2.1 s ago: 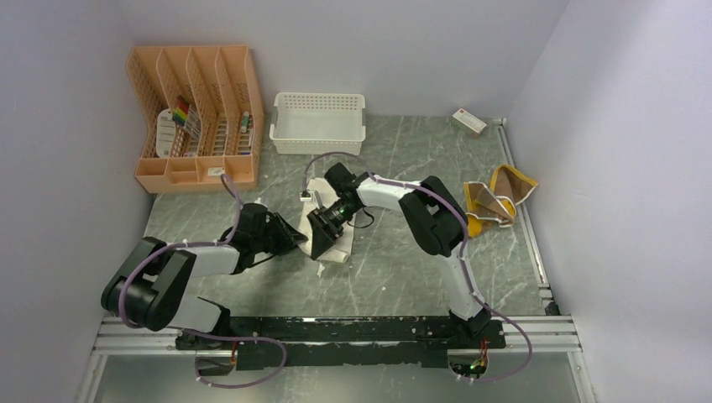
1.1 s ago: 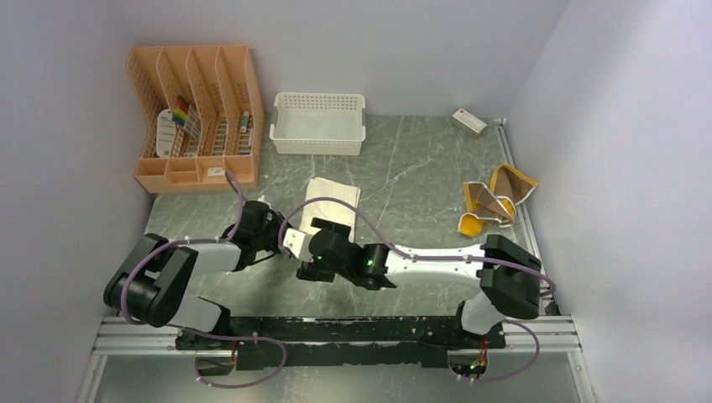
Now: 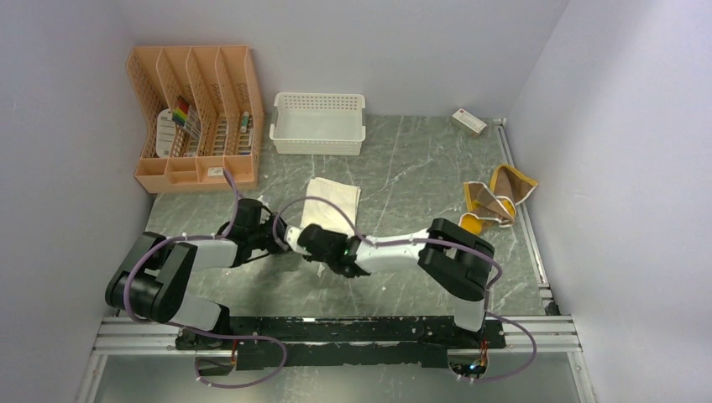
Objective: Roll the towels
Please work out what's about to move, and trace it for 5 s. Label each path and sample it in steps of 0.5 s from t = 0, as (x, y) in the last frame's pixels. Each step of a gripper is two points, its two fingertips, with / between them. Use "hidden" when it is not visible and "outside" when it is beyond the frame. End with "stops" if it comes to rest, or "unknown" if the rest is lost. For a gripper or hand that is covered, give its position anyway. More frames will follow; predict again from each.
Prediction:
robot's left gripper: (302, 242)/(304, 240) (280, 231)/(296, 219) (270, 234)/(285, 224) (284, 247)/(299, 237) (300, 241)/(314, 231) (308, 232)/(316, 226) stops
robot's right gripper: (331, 246)/(333, 236) (323, 243)/(326, 238) (329, 241)/(332, 239) (327, 240)/(329, 240) (327, 240)/(329, 240) (326, 240)/(330, 240) (327, 223)/(349, 210) (320, 244)/(333, 212) (326, 257)/(332, 226) (332, 245)/(338, 221) (331, 244)/(333, 238)

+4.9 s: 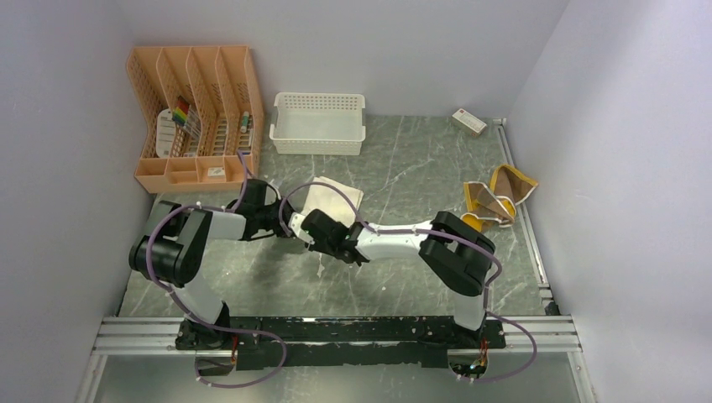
robot's left gripper: (310, 229)/(311, 228) (289, 212)/(308, 201) (283, 232)/(302, 220) (293, 240)/(312, 227) (305, 231)/(318, 222) (310, 224)/(318, 220) (312, 223)/(321, 219) (312, 223)/(321, 219) (313, 223)/(323, 218) (292, 216)/(309, 206) (297, 225)/(315, 215)
robot's right gripper: (332, 244)/(335, 236) (326, 246)/(327, 244) (333, 243)/(334, 243) (328, 248)/(329, 248) (323, 246)/(324, 246) (314, 228)/(336, 214) (315, 248)/(333, 219) (326, 244)/(338, 224) (329, 243)/(329, 242) (331, 237)/(333, 235) (327, 237)/(328, 237)

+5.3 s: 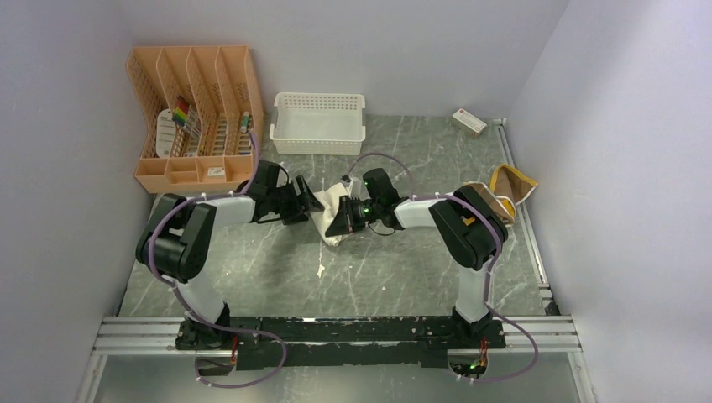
robot's left gripper: (308, 218)/(324, 209) (322, 211)/(329, 208) (323, 208)/(324, 208) (323, 209)/(324, 208) (324, 209)/(325, 209) (324, 209)/(326, 209) (327, 209)/(328, 209) (328, 210)/(329, 209) (304, 203)/(323, 196) (311, 211)/(329, 205) (325, 216)/(342, 210)
robot's right gripper: (327, 235)/(328, 235) (326, 237)/(329, 237) (317, 218)/(345, 200) (320, 246)/(340, 225) (323, 242)/(339, 226) (311, 242)/(333, 223) (313, 239)/(331, 227) (326, 234)/(328, 233) (334, 237)/(337, 236) (345, 229)/(347, 230) (341, 230)/(342, 230)

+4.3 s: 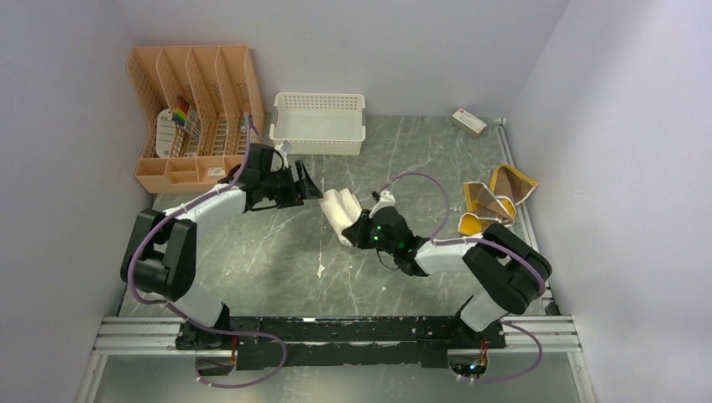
robot's left gripper: (304, 203)/(323, 196) (319, 218)/(337, 212) (332, 212)/(348, 208) (332, 213)/(345, 211) (333, 213)/(345, 211) (334, 213)/(346, 211) (334, 213)/(346, 211) (335, 213)/(346, 211) (328, 210)/(343, 206) (317, 187)/(334, 182) (328, 210)/(346, 205)
robot's right gripper: (345, 231)/(348, 231) (339, 232)/(341, 232) (336, 221)/(357, 224) (322, 241)/(351, 224) (339, 246)/(362, 227) (332, 241)/(353, 221) (333, 235)/(353, 216) (338, 230)/(351, 218) (344, 228)/(347, 226) (353, 216)/(356, 215) (352, 217)/(355, 217)

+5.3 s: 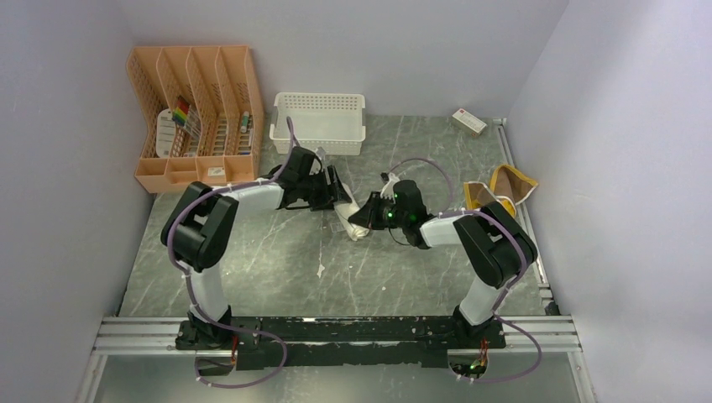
white towel: (353, 213) (357, 218) (359, 224) (361, 229) (361, 229) (357, 231) (356, 231) stops
robot's left gripper: (335, 207)/(352, 201) (349, 212)/(365, 205) (351, 217)/(367, 211) (336, 220)/(359, 212) (330, 230)/(353, 218) (339, 227)/(362, 214) (338, 234)/(363, 221) (334, 236)/(359, 224) (325, 236)/(346, 219) (326, 226)/(345, 208) (331, 232)/(349, 214)
robot's right gripper: (350, 220)/(353, 220) (357, 222)/(359, 222) (364, 229)/(365, 230) (367, 231)/(368, 232) (368, 234)/(370, 235) (361, 237)/(363, 237) (360, 235)/(362, 236) stops

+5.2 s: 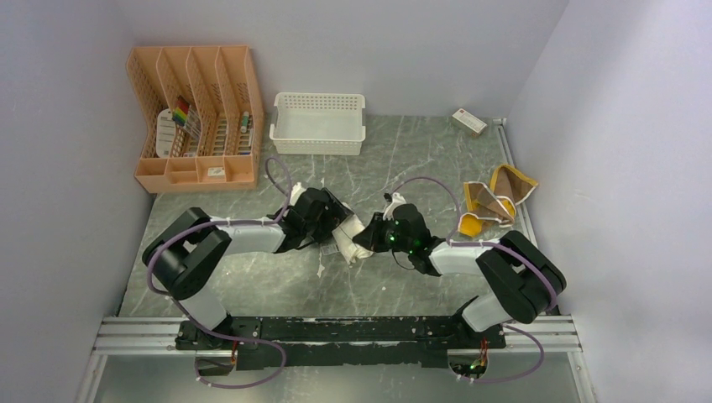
white towel: (352, 235) (348, 240) (343, 246) (340, 248) (337, 248) (325, 196) (311, 146) (291, 113) (301, 110) (313, 114) (301, 124)
robot's left gripper: (334, 230)/(352, 212) (339, 226)/(356, 209) (329, 230)/(346, 215) (326, 224)/(340, 215) (332, 217)/(333, 216) (318, 185)/(319, 185) (308, 111)/(308, 110) (289, 72)/(289, 72) (303, 76)/(304, 76) (312, 92)/(312, 92) (296, 105)/(296, 105)
robot's right gripper: (355, 239)/(358, 239) (347, 243)/(350, 242) (346, 255)/(348, 255) (343, 260)/(345, 260) (334, 258)/(346, 259) (360, 213)/(383, 211) (375, 217)/(402, 214) (381, 222)/(408, 218) (383, 230)/(411, 225) stops

